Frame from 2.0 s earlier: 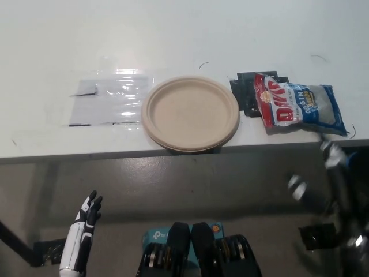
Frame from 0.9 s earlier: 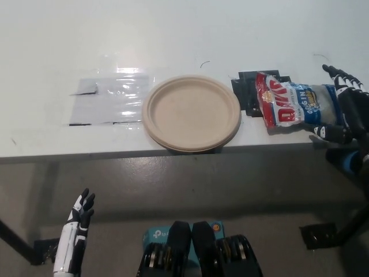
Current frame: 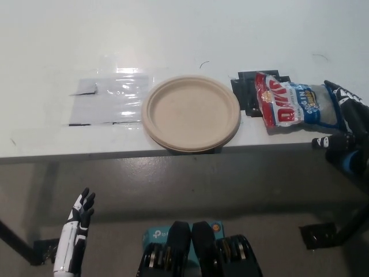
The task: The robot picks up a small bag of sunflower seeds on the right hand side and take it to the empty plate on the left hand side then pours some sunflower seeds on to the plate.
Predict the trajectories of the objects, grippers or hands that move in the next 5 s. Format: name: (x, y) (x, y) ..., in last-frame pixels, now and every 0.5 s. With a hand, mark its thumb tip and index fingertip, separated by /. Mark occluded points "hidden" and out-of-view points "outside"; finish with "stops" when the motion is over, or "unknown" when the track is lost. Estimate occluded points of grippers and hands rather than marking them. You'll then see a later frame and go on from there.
red, white and blue sunflower seed bag: (300, 104) (300, 104) (300, 104) (300, 104) (298, 101) (299, 89) (296, 88) (284, 92) (275, 94) (268, 92) (255, 90)
left robot hand: (91, 211)/(87, 189) (92, 210)/(88, 189) (92, 210)/(88, 189) (91, 211)/(88, 189) (90, 212)/(88, 189) (88, 212)/(88, 188) (83, 212)/(85, 187) (80, 211)/(82, 186) (79, 209)/(81, 183) (78, 207)/(80, 182) (78, 206)/(80, 179)
right robot hand: (313, 143)/(326, 82) (313, 134)/(325, 74) (307, 126)/(322, 65) (305, 131)/(317, 71) (299, 126)/(307, 73) (293, 108)/(301, 71) (296, 101)/(295, 73) (294, 93)/(287, 75) (287, 91)/(275, 75) (281, 89)/(266, 73) (258, 91)/(241, 69)

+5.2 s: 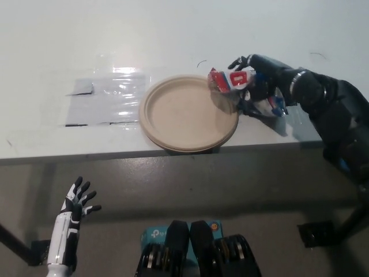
red, white and blue sunflower seed bag: (249, 89) (245, 83) (247, 89) (241, 99) (242, 108) (266, 90) (275, 88) (278, 92) (279, 95) stops
left robot hand: (78, 205)/(80, 178) (78, 203)/(80, 176) (78, 199)/(80, 172) (78, 196)/(80, 169) (79, 194)/(81, 165) (79, 194)/(81, 166) (79, 197)/(81, 170) (78, 200)/(80, 173) (79, 200)/(81, 173) (80, 201)/(82, 175) (84, 189)/(87, 163)
right robot hand: (247, 92)/(229, 67) (244, 84)/(227, 58) (250, 91)/(229, 69) (244, 102)/(219, 79) (242, 110)/(218, 90) (266, 89)/(249, 67) (272, 94)/(257, 63) (272, 106)/(257, 65) (255, 123)/(239, 81) (243, 138)/(224, 87) (237, 180)/(230, 112)

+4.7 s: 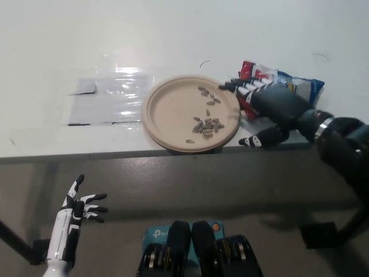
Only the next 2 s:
left robot hand: (80, 201)/(82, 176) (87, 181)/(90, 154) (100, 209)/(106, 184) (104, 216)/(111, 190) (104, 214)/(112, 188)
right robot hand: (240, 142)/(220, 87) (235, 205)/(237, 129) (254, 234)/(280, 170) (257, 240)/(287, 180) (251, 245)/(279, 183)

